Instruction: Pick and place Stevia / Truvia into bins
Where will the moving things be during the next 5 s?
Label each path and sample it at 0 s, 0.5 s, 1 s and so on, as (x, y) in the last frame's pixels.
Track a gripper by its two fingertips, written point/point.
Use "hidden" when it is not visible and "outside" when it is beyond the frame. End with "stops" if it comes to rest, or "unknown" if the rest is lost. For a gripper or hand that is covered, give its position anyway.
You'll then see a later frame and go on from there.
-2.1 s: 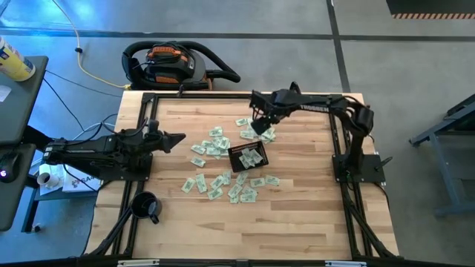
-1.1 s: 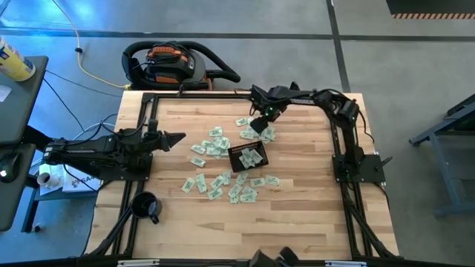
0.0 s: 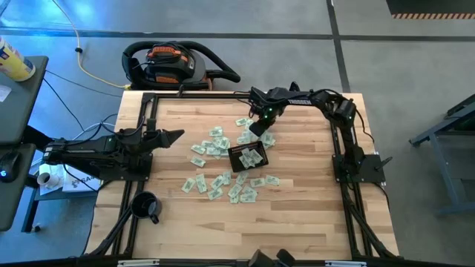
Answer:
robot's right gripper: (261, 128)/(262, 128) (265, 113)/(265, 113) (257, 139)/(257, 139) (260, 149)/(264, 146) (275, 176)/(276, 165) (272, 186)/(274, 176) (276, 181)/(278, 178) (263, 164)/(263, 164) (249, 156)/(253, 152) (245, 158)/(249, 153) (262, 165)/(266, 160)

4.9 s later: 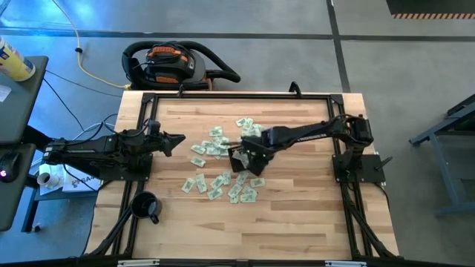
robot's right gripper: (259, 162)/(262, 158) (268, 165)/(271, 159) (273, 198)/(273, 191) (261, 194)/(263, 183) (255, 188)/(257, 177) (263, 196)/(265, 186) (264, 195)/(265, 185) (265, 194)/(267, 185) (270, 190)/(270, 190) (250, 157)/(251, 156) (253, 156)/(256, 151)

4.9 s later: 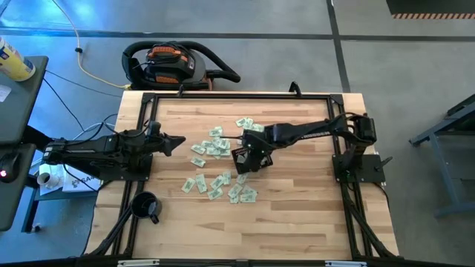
black mesh basket: (252, 158) (255, 156) (255, 158) (263, 163) stops
robot's left gripper: (184, 137)/(186, 138) (184, 137)/(185, 138) (183, 134)/(184, 135) (182, 133)/(184, 134) (182, 133)/(184, 134) (183, 135)/(185, 136) (183, 133)/(184, 134) (182, 128)/(184, 129) stops
robot's right gripper: (252, 156)/(254, 153) (263, 162)/(268, 154) (265, 165)/(269, 158) (272, 173)/(277, 167) (251, 164)/(256, 158) (235, 147)/(240, 142) (257, 135)/(264, 132) (258, 135)/(263, 132) (262, 136)/(267, 133) (265, 135)/(272, 132) (266, 134)/(273, 131)

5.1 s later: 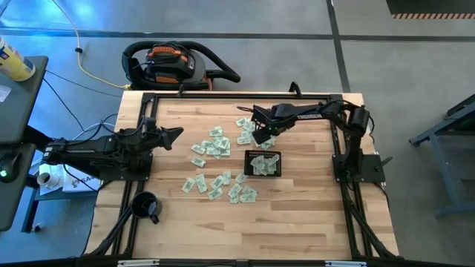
robot's right gripper: (266, 135)/(273, 132) (264, 138)/(271, 135) (264, 138)/(271, 135) (270, 130)/(270, 129) (267, 126)/(267, 126) (262, 166)/(264, 164) (271, 141)/(280, 135) (269, 130)/(274, 126) (271, 132)/(275, 128) (270, 130)/(271, 130) (264, 123)/(264, 123)

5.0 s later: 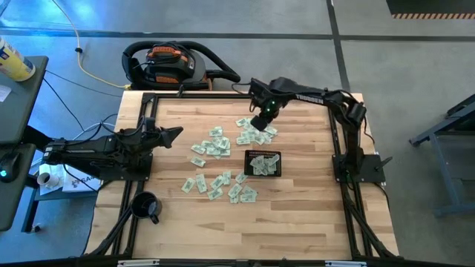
robot's right gripper: (264, 123)/(264, 123) (264, 159)/(264, 158) (263, 137)/(270, 130) (267, 132)/(273, 126) (269, 131)/(274, 126) (270, 134)/(274, 131) (265, 129)/(266, 129) (262, 148)/(262, 148) (262, 156)/(266, 147) (270, 133)/(270, 121) (275, 137)/(275, 125)

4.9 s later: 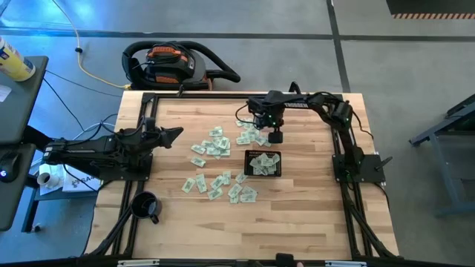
robot's right gripper: (277, 137)/(278, 125) (274, 137)/(274, 127) (275, 131)/(275, 130) (266, 147)/(267, 145) (272, 159)/(272, 158) (269, 161)/(270, 160) (257, 166)/(258, 165) (257, 169)/(258, 166) (255, 151)/(259, 144) (252, 168)/(254, 162) (250, 169)/(252, 164)

